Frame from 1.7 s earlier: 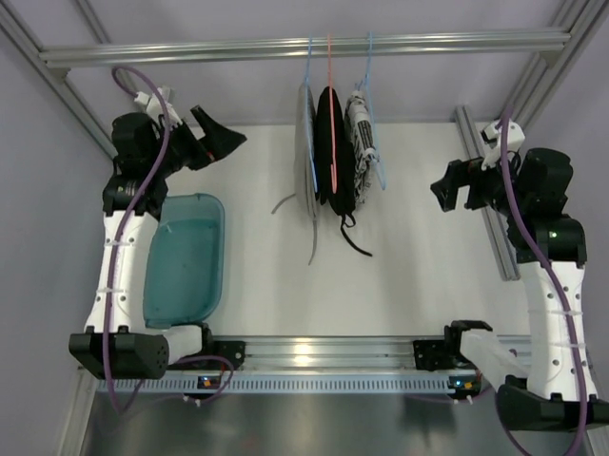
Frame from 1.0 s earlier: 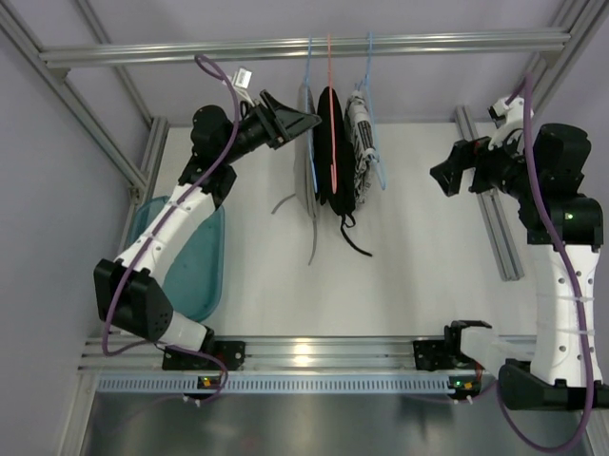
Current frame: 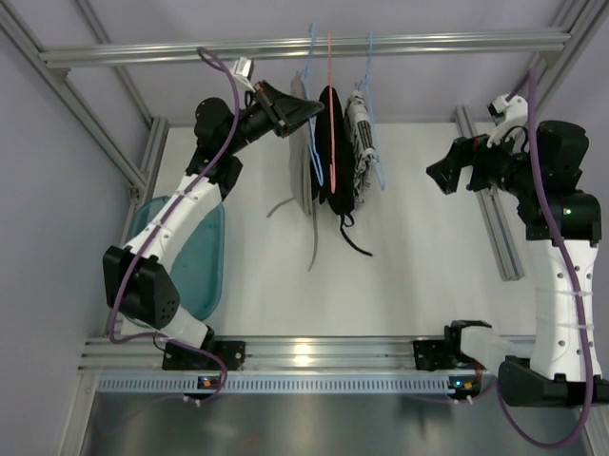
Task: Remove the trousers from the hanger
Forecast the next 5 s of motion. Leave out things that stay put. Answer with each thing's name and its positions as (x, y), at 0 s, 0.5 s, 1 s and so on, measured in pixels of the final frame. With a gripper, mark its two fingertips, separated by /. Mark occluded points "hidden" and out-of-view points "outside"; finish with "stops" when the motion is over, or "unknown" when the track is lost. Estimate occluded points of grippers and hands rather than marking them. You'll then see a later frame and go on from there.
grey trousers: (302, 147) (302, 131) (297, 148) (291, 165) (294, 166) (293, 170) (267, 188) (282, 189) (290, 185) (291, 180) (293, 180)
light blue wire hanger: (311, 112) (309, 106) (300, 131) (291, 155) (289, 163) (287, 173) (281, 178) (285, 177) (288, 174) (289, 171) (290, 169)
robot's left gripper: (322, 105)/(322, 104) (322, 93)/(322, 93) (307, 133)/(307, 133) (302, 154)/(302, 154) (300, 161)/(300, 161) (298, 173)/(298, 174) (279, 173)/(286, 186) (241, 206)/(266, 233) (255, 222)/(277, 251) (266, 206)/(289, 232) (276, 204)/(301, 227)
robot's right gripper: (429, 167)/(463, 158) (425, 157)/(457, 148) (414, 131)/(436, 123) (344, 126)/(358, 117) (287, 144)/(298, 142) (265, 146)/(270, 146) (261, 156)/(262, 156) (262, 157)/(263, 157) (269, 146)/(270, 147) (270, 141)/(271, 142) (273, 139)/(274, 140)

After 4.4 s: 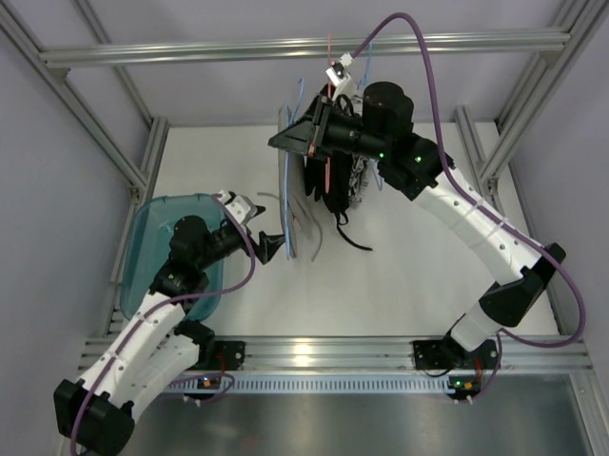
grey trousers: (290, 180) (293, 180) (295, 179) (292, 180) (281, 180) (252, 168) (190, 136) (96, 145) (100, 161) (131, 177) (159, 219)
light blue wire hanger: (289, 171) (290, 169) (291, 167) (298, 169) (305, 186) (307, 199) (302, 202) (302, 207) (295, 214) stops
robot's left gripper: (266, 208)/(288, 235) (279, 205)/(304, 230) (268, 200)/(290, 216) (279, 203)/(280, 203) (264, 150)/(264, 150) (238, 88)/(238, 89) (146, 44)/(147, 44) (1, 45)/(2, 44) outside (50, 97)/(51, 97) (93, 155)/(93, 155)
robot's right gripper: (270, 142)/(271, 142) (273, 139)/(274, 140) (274, 139)/(275, 140) (281, 142)/(282, 142) (289, 165)/(290, 165) (291, 182)/(292, 182) (293, 185)/(294, 185) (294, 194)/(295, 194) (291, 199)/(291, 199) (289, 202)/(289, 202) (294, 205)/(294, 205)

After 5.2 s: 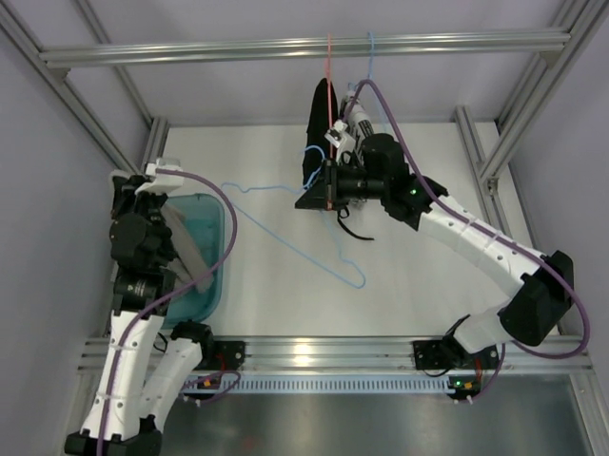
grey trousers: (174, 239) (187, 254) stops
light blue wire hanger: (298, 219) (306, 215) (340, 216) (430, 194) (514, 184) (510, 115) (530, 102) (518, 94) (514, 92) (506, 99) (510, 102)
robot's left gripper: (118, 175)/(119, 175) (132, 212)/(155, 216) (129, 181)/(175, 186) (177, 160)/(216, 173) (187, 152)/(224, 166) (184, 154)/(222, 168) (184, 164)/(222, 177) (187, 181)/(224, 190) (185, 183)/(223, 193) stops
robot's right gripper: (295, 205)/(295, 205) (305, 202)/(305, 202) (343, 214)/(343, 214) (440, 188)/(440, 188) (507, 181)/(507, 181) (503, 100)/(503, 100) (524, 79)/(524, 79) (512, 74)/(512, 74) (510, 72)/(512, 72) (505, 80)/(525, 80) (501, 86)/(544, 83)

